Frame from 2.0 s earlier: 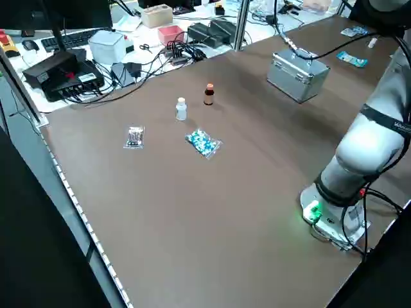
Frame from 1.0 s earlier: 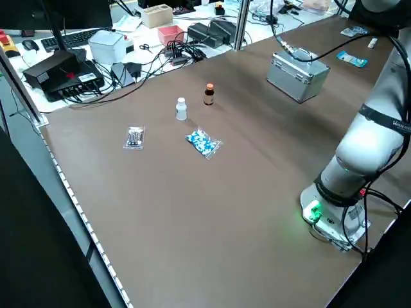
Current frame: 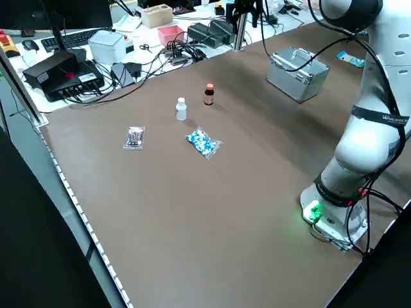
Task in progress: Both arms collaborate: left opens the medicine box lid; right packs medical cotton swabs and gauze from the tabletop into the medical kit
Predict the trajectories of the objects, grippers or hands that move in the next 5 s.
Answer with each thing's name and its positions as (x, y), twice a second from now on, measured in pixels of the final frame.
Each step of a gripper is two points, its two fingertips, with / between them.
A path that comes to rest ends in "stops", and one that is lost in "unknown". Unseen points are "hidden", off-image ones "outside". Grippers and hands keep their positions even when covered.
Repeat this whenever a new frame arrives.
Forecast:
left gripper: (235, 33)/(255, 27) (259, 36)/(278, 29) (280, 42)/(297, 36) (292, 52)/(305, 47) (298, 57)/(307, 53) (300, 57)/(306, 53) (302, 57)/(306, 54) (302, 56)/(306, 54) (302, 54)/(305, 52) (300, 52)/(303, 50) (296, 52)/(299, 50)
right gripper: outside outside (309, 43)/(324, 47) (304, 53)/(319, 58) (306, 59)/(319, 64) stops

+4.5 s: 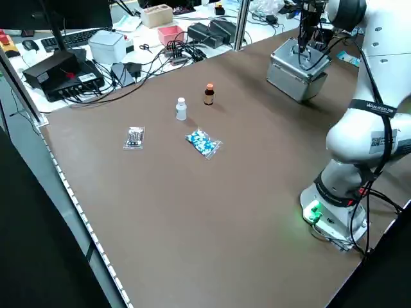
left gripper: (301, 52)/(304, 50) (296, 52)/(299, 50) (292, 53)/(295, 51) (283, 56)/(289, 53) (274, 60)/(282, 55) outside outside outside outside outside outside
right gripper: (307, 60)/(320, 65) (307, 60)/(320, 65) (307, 60)/(320, 65) (307, 60)/(320, 64) (306, 59)/(319, 64) (306, 55)/(321, 60) (306, 51)/(323, 56) (307, 46)/(325, 51) (313, 26)/(330, 28) outside outside

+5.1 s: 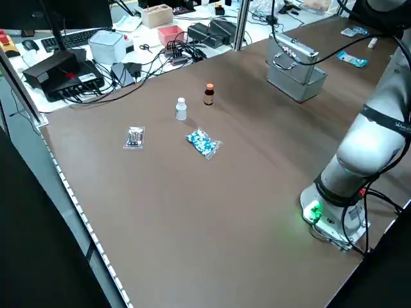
right gripper: outside outside outside outside outside outside outside outside outside (353, 45)/(362, 43) (353, 56)/(361, 53)

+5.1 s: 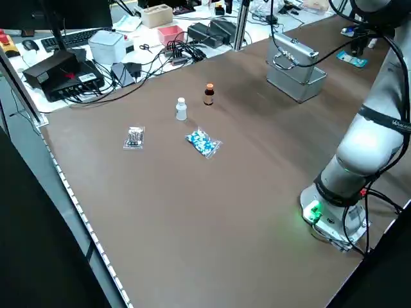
blue cotton swab packet: (352, 59) (352, 58) (350, 56) (341, 40) (331, 28) (316, 45) hidden hidden hidden hidden hidden
right gripper: (353, 57)/(361, 55) (354, 58)/(358, 56) (352, 57)/(355, 55) (343, 41)/(345, 39) (332, 29)/(335, 27) (318, 44)/(321, 43) (311, 49)/(316, 47) (311, 43)/(318, 42) (311, 38)/(320, 37) (306, 44)/(316, 44) (304, 51)/(314, 52)

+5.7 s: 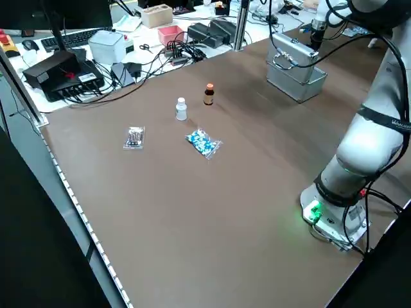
right gripper: (306, 62)/(315, 63) (302, 52)/(311, 54) (299, 43)/(308, 44) (299, 47)/(308, 49) (300, 53)/(309, 55) (299, 49)/(311, 51) (299, 40)/(312, 41) outside outside outside outside

